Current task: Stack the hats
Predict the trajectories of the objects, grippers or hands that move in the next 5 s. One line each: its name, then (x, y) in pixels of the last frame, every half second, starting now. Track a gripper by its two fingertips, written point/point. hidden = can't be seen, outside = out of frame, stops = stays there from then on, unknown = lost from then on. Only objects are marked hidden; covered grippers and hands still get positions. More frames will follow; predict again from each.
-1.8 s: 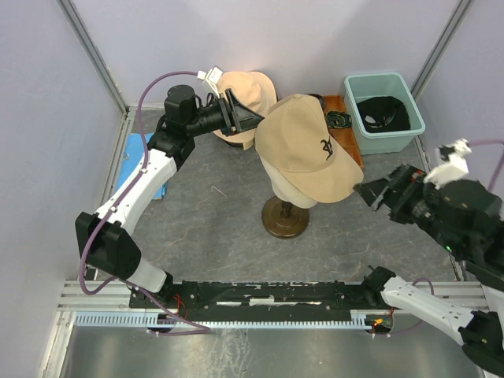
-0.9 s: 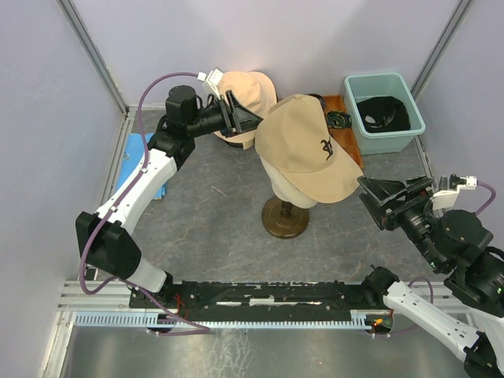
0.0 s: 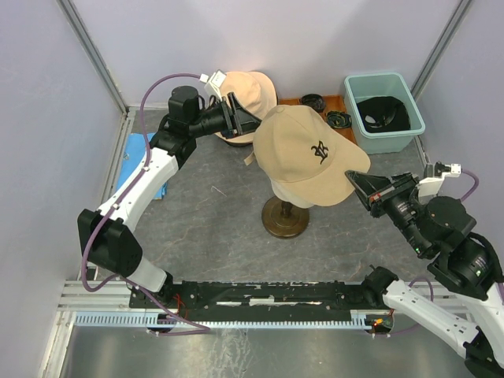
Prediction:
black baseball cap: (383, 116) (383, 116) (383, 116) (383, 116) (383, 116) (383, 116) (383, 116) (383, 116) (385, 116) (389, 117) (394, 117)
teal plastic bin: (383, 113) (383, 113) (383, 113) (383, 113) (383, 113) (383, 113) (383, 113) (383, 113) (386, 113) (389, 114) (395, 115)
robot's left gripper: (259, 127)/(266, 125) (257, 131)/(265, 129) (257, 142)/(264, 139) (257, 147)/(264, 145) (255, 146)/(262, 143) (227, 140)/(235, 136) (213, 137)/(222, 132) (214, 136)/(223, 129) (214, 129)/(223, 123) (215, 118)/(223, 111) (216, 115)/(224, 109)
robot's right gripper: (346, 171)/(346, 171) (346, 172)/(346, 172) (347, 181)/(347, 181) (344, 176)/(344, 178) (358, 181)/(365, 193) (385, 141)/(402, 155) (397, 91)/(415, 105) (381, 102)/(397, 114) (374, 112)/(394, 119) (377, 124)/(395, 130) (388, 125)/(402, 132)

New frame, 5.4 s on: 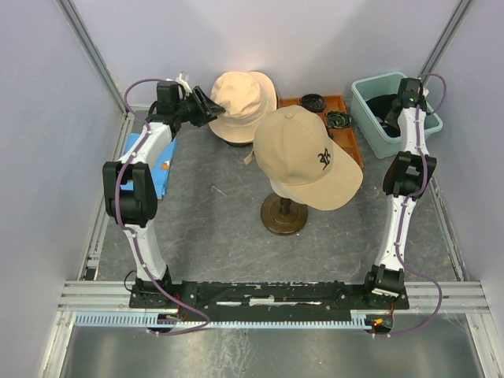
black baseball cap: (393, 117) (392, 116) (391, 116) (391, 116) (395, 117) (399, 116) (399, 115) (398, 106) (402, 85) (399, 54) (356, 56)
robot's left gripper: (216, 117)/(223, 111) (215, 116)/(222, 110) (211, 114)/(218, 108) (210, 122)/(218, 116) (207, 112)/(215, 106) (206, 112)/(213, 105) (205, 111)/(213, 105) (206, 113)/(213, 106) (207, 117)/(214, 111) (202, 78)/(212, 75) (223, 38)/(235, 44)
robot's right gripper: (392, 127)/(392, 127) (385, 108)/(385, 108) (394, 69)/(413, 79) (386, 96)/(406, 107) (384, 109)/(402, 120) (389, 115)/(398, 122) (391, 117)/(391, 117) (396, 80)/(396, 80) (413, 52)/(413, 52) (412, 8)/(412, 8) (344, 6)/(344, 6)

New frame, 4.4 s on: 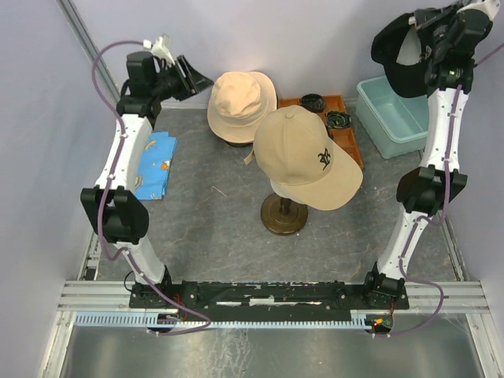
black baseball cap: (404, 54) (360, 56) (316, 60) (317, 68) (319, 67) (322, 67) (323, 69) (323, 71) (327, 70) (326, 69) (322, 72)
robot's left gripper: (204, 87)/(213, 83) (215, 36)/(227, 41) (248, 59)/(266, 67) (255, 53)/(279, 66) (287, 48)/(315, 69) (277, 30)/(308, 49) (279, 29)/(305, 43) (296, 30)/(296, 30) (300, 30)/(300, 30) (295, 36)/(295, 36) (290, 50)/(290, 50)
robot's right gripper: (417, 13)/(417, 13) (349, 6)/(349, 6) (313, 11)/(313, 11) (313, 23)/(313, 23) (314, 20)/(314, 20) (316, 21)/(316, 21) (317, 25)/(317, 25) (319, 29)/(319, 29) (328, 26)/(328, 26) (323, 24)/(323, 24) (315, 33)/(315, 33)

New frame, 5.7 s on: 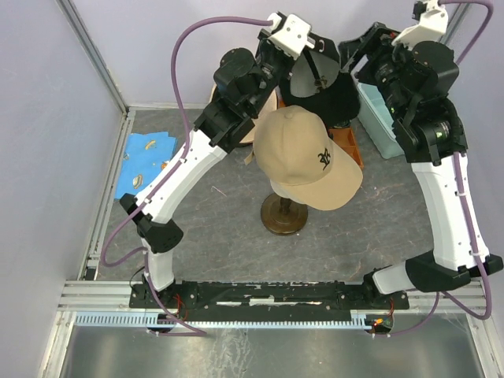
black baseball cap: (317, 80) (282, 69) (288, 59) (279, 54) (281, 49) (281, 48) (278, 45) (275, 42) (289, 40) (305, 43) (278, 57)
robot's left gripper: (294, 29)/(294, 29) (289, 16)/(289, 16) outside outside outside outside outside outside outside (267, 37)/(267, 37) (232, 46)/(235, 47)
robot's right gripper: (344, 42)/(369, 49) (358, 62)/(385, 69) (322, 77)/(341, 81) (312, 73)/(330, 75) (297, 76)/(316, 75) (291, 79)/(311, 78) (305, 75)/(310, 75) (296, 75)/(302, 75) (316, 72)/(316, 72) (348, 80)/(348, 80) (332, 92)/(332, 92)

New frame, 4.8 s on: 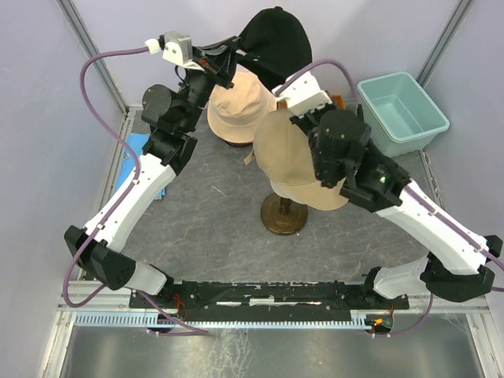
tan baseball cap: (306, 158) (306, 158) (309, 156) (320, 161) (324, 164) stops
black baseball cap: (277, 50) (280, 69) (283, 77) (310, 59) (328, 57) (345, 63) (353, 73) (356, 74) (359, 74) (360, 72) (360, 68)
mannequin head stand: (288, 175) (288, 175) (291, 175) (309, 175) (317, 176) stops
robot's left gripper: (238, 37)/(240, 37) (232, 69)/(235, 70) (234, 74)/(237, 75) (254, 78)/(256, 81) (271, 71)/(274, 74) (292, 65)/(294, 66) (300, 85)/(302, 86) (282, 101)/(293, 105) (250, 89)/(267, 92) (244, 156)/(255, 160) (264, 198)/(264, 198)
robot's right gripper: (325, 96)/(325, 96) (319, 100)/(319, 100) (325, 112)/(325, 112) (405, 73)/(405, 73) (393, 80)/(393, 80) (396, 80)/(396, 80) (392, 89)/(392, 89) (418, 103)/(418, 103) (381, 104)/(381, 104) (392, 92)/(392, 92) (386, 89)/(386, 89)

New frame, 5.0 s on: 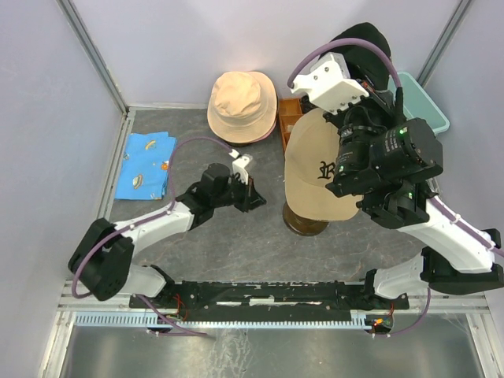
black baseball cap: (360, 68) (364, 70) (356, 79) (349, 41) (309, 44) (281, 47) (261, 56) (247, 61) (233, 66) (221, 44) (218, 28)
robot's left gripper: (265, 201)/(265, 201) (275, 206)/(281, 212) (272, 193)/(279, 199) (233, 110)/(251, 118) (223, 47)/(252, 62) (193, 71)/(227, 92) (212, 69)/(242, 95) (219, 59)/(251, 85) (226, 52)/(226, 52) (206, 2)/(206, 2) outside
robot's right gripper: (386, 89)/(386, 89) (393, 91)/(393, 91) (371, 98)/(371, 98) (387, 70)/(387, 70) (310, 76)/(310, 76) (310, 69)/(310, 69) (290, 76)/(290, 76) (278, 83)/(278, 83) (265, 100)/(265, 100) (255, 92)/(273, 83) (248, 84)/(266, 79)

